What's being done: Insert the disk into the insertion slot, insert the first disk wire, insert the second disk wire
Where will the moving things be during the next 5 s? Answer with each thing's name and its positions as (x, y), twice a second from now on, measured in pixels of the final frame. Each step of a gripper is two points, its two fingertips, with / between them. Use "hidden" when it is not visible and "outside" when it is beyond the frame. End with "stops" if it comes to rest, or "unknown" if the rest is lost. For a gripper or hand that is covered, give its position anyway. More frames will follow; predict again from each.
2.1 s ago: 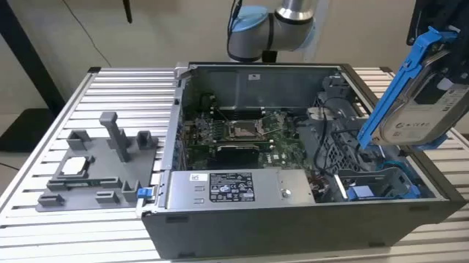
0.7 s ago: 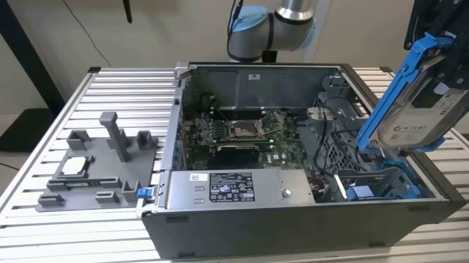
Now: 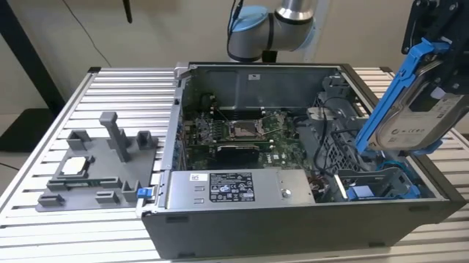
hard disk in blue caddy: (424, 102) (422, 104) (421, 107) (419, 109) (418, 111) (418, 112) (418, 113) (417, 114) (415, 115) (414, 119) (412, 122)
gripper: (410, 103)/(410, 103) (409, 106)/(409, 106) (407, 108)/(407, 108) (406, 110)/(406, 110) (405, 112)/(405, 112) (405, 112)/(405, 112) (404, 113)/(404, 113) (403, 115)/(403, 115) (402, 117)/(402, 117) (400, 120)/(400, 120) (398, 124)/(398, 124)

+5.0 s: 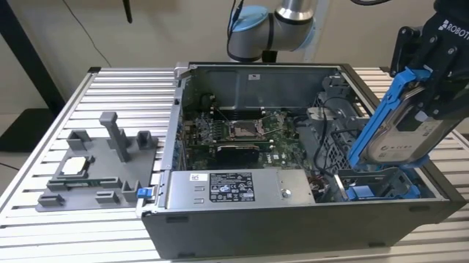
hard disk in blue caddy: (412, 122) (410, 124) (409, 126) (407, 128) (405, 131) (404, 132) (403, 134) (402, 135) (400, 137) stops
gripper: (398, 124)/(398, 124) (396, 127)/(396, 127) (395, 129)/(395, 129) (393, 132)/(393, 132) (392, 133)/(392, 133) (392, 133)/(392, 133) (391, 134)/(391, 134) (390, 136)/(390, 136) (389, 138)/(389, 138) stops

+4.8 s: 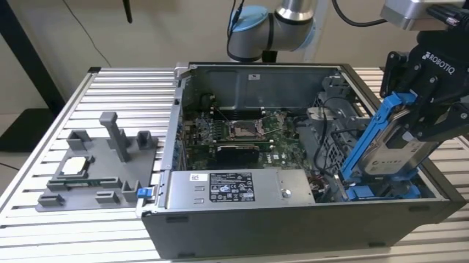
hard disk in blue caddy: (399, 140) (398, 141) (397, 143) (396, 144) (395, 147) (393, 150) (391, 153) (390, 156) (388, 160) (386, 163) (384, 167)
gripper: (388, 141)/(388, 141) (388, 141)/(388, 141) (387, 142)/(387, 142) (386, 144)/(386, 144) (385, 147)/(385, 147) (384, 149)/(384, 149) (381, 154)/(381, 154) (378, 158)/(378, 158) (377, 160)/(377, 160) (367, 132)/(399, 179) (368, 130)/(401, 176)

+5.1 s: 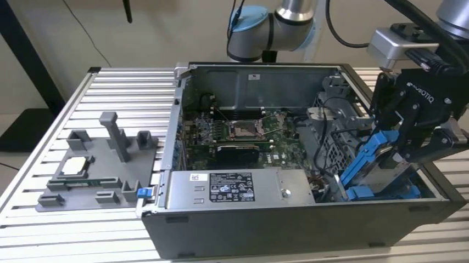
hard disk in blue caddy: (384, 167) (384, 166) (385, 165) (385, 165) (382, 168) (370, 185) (366, 192) stops
gripper: (368, 130)/(400, 176) (372, 144)/(388, 168) (376, 158)/(376, 158) (376, 158)/(376, 158) (371, 145)/(386, 168) (366, 131)/(397, 177) (367, 128)/(399, 174) (367, 123)/(399, 169) (365, 121)/(397, 165) stops

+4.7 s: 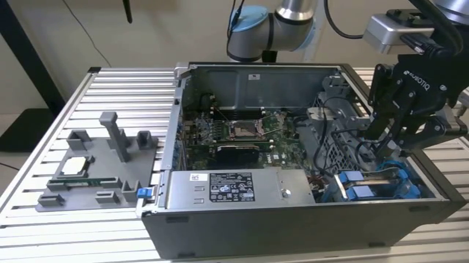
gripper: (365, 121)/(397, 165) (365, 121)/(396, 165) (364, 119)/(394, 162) (360, 113)/(389, 155) (356, 107)/(383, 146) (356, 109)/(383, 147) (356, 111)/(383, 149) (364, 135)/(364, 135) stops

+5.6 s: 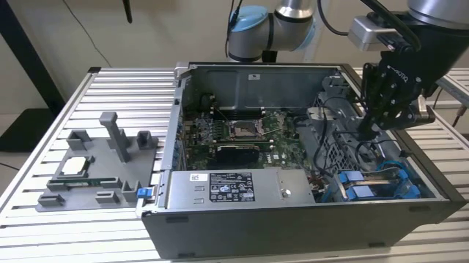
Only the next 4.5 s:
black disk cable: (349, 134) (351, 134) (353, 134) (355, 134) (356, 134) (357, 134) (357, 134) (358, 134) (359, 137) (361, 138)
gripper: (365, 135)/(365, 135) (367, 137)/(367, 137) (370, 139)/(370, 139) (373, 140)/(373, 140) (375, 142)/(375, 142) (376, 143)/(376, 143) (378, 143)/(378, 143) (378, 143)/(378, 143) (380, 146)/(380, 146) (384, 152)/(384, 152)

